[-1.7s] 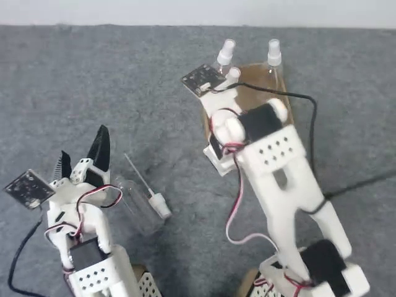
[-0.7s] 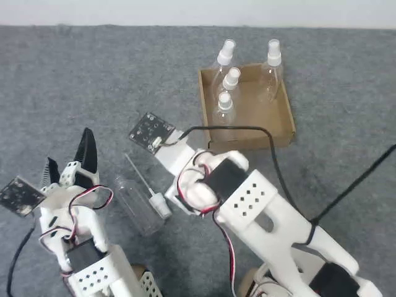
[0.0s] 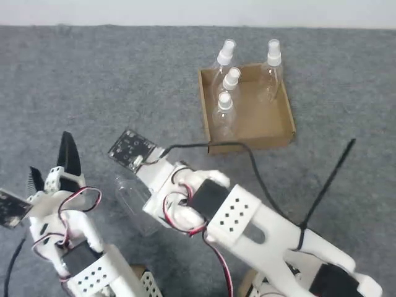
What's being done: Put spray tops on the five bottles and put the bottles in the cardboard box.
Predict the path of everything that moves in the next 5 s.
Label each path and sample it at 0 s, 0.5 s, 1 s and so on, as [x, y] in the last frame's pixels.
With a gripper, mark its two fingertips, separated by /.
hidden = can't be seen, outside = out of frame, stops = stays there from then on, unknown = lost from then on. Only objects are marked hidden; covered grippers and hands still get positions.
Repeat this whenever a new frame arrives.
clear plastic bottle: [139, 207] [139, 207] [139, 207] [139, 207] [135, 203] [131, 202] [145, 191] [160, 190] [173, 191] [176, 187] [179, 184]
white spray top with tube: hidden [153, 194] [153, 194] [153, 194] [148, 197] [146, 197] [146, 197] [144, 202] [143, 206] stops
right gripper: [147, 205]/[171, 179] [143, 210]/[167, 180] [138, 213]/[162, 181] [132, 217]/[156, 182] [135, 219]/[157, 187] [137, 220]/[156, 193] [150, 209]/[168, 185] [166, 206]/[179, 182] [178, 205]/[188, 181] [180, 201]/[190, 177] [182, 197]/[193, 174]

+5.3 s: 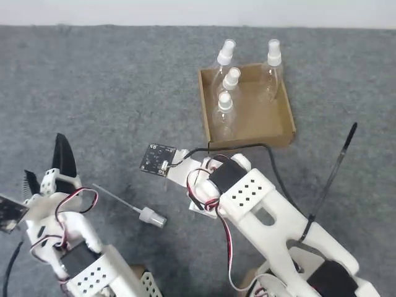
left gripper: [25, 170]/[59, 133] [25, 170]/[59, 133] [25, 170]/[59, 133] [25, 170]/[59, 133] [26, 171]/[60, 134] [29, 173]/[62, 136] [31, 175]/[63, 138] stops
right gripper: [184, 194]/[194, 171] [176, 186]/[189, 163] [169, 182]/[183, 159] [167, 183]/[181, 160] [166, 184]/[179, 161] stops

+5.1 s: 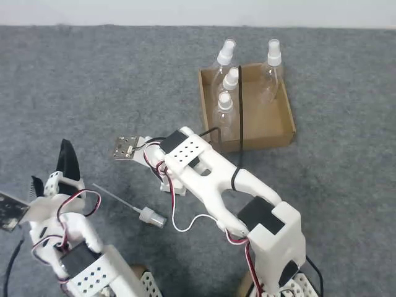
clear plastic bottle: hidden hidden hidden hidden hidden hidden hidden hidden [228, 142] [237, 136] [239, 135]
left gripper: [32, 176]/[64, 139] [32, 176]/[64, 139] [32, 176]/[66, 139] [43, 175]/[77, 143] [54, 174]/[89, 146] [64, 174]/[100, 149] [71, 173]/[110, 159] [79, 173]/[120, 168] [92, 172]/[133, 179] [110, 178]/[141, 198] [126, 189]/[144, 219]
right gripper: [165, 186]/[178, 163] [168, 188]/[181, 165] [173, 190]/[186, 167] [174, 189]/[188, 166] [174, 189]/[190, 165] [175, 188]/[192, 165] [187, 172]/[208, 152] [199, 157]/[224, 139] [211, 142]/[239, 128] [219, 135]/[248, 123] [221, 132]/[250, 121]

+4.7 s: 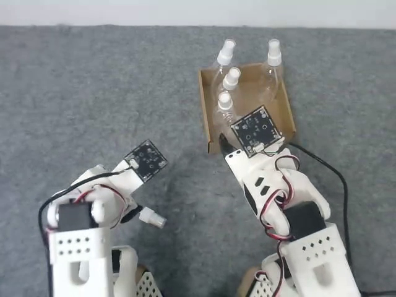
white spray top with tube: [141, 210] [141, 210] [141, 210] [142, 210] [145, 210] [148, 211] [148, 214] [148, 214] [147, 212] stops
left gripper: [116, 183]/[142, 207] [132, 194]/[145, 226] [141, 194]/[151, 227] [148, 195]/[153, 225] [149, 195]/[154, 219] [150, 195]/[157, 218] [152, 196]/[160, 217] [155, 200]/[160, 219] [155, 202]/[159, 216] [154, 203]/[157, 216] [152, 200]/[157, 213]

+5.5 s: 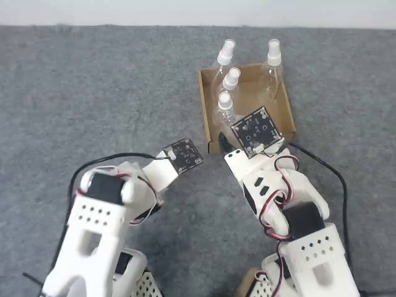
clear plastic bottle: [239, 134] [238, 134] [226, 138] [220, 137] [211, 143] [198, 154] [187, 165] [187, 165] [187, 165] [187, 165] [190, 162]
white spray top with tube: hidden hidden [143, 145] [122, 127] [111, 110] [106, 103] [116, 103] [129, 107] [139, 109] [157, 118] [161, 124]
left gripper: [150, 193]/[157, 205] [149, 174]/[161, 180] [138, 145]/[156, 148] [113, 120]/[134, 120] [101, 103]/[122, 100] [93, 98]/[115, 92] [102, 98]/[124, 92] [115, 101]/[137, 95] [128, 103]/[149, 99] [146, 108]/[166, 108] [149, 115]/[168, 115]
right gripper: [220, 131]/[249, 121] [220, 131]/[249, 120] [206, 136]/[235, 122] [199, 135]/[228, 121] [191, 142]/[218, 126] [177, 153]/[201, 134] [165, 166]/[187, 144] [165, 166]/[187, 144] [165, 166]/[187, 144] [165, 166]/[187, 144] [167, 161]/[189, 139]

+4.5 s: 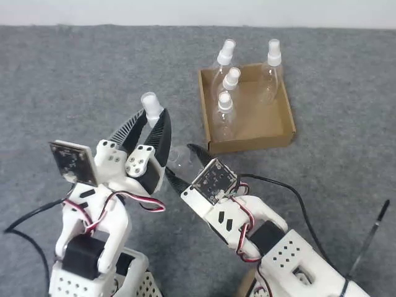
clear plastic bottle: [187, 165] [190, 162] [191, 161] [191, 161] [191, 161] [191, 161] [193, 161] [194, 161] [198, 158] [204, 153] [230, 139]
white spray top with tube: [157, 118] [161, 124] [165, 132] [170, 142] [173, 148] [175, 148] [181, 149] [186, 150] [192, 147] [199, 144] [228, 132]
left gripper: [146, 108]/[166, 108] [149, 115]/[168, 115] [152, 120]/[176, 120] [145, 117]/[177, 117] [124, 113]/[161, 110] [105, 111]/[143, 105] [122, 116]/[158, 113] [139, 121]/[173, 121] [134, 123]/[167, 122] [123, 124]/[156, 121] [118, 124]/[151, 120]
right gripper: [165, 166]/[187, 144] [167, 161]/[189, 139] [167, 160]/[190, 137] [167, 160]/[190, 137] [167, 160]/[190, 137] [168, 159]/[191, 137] [169, 158]/[193, 138] [171, 157]/[196, 138] [175, 153]/[201, 135] [180, 147]/[206, 131] [207, 132]/[236, 119]

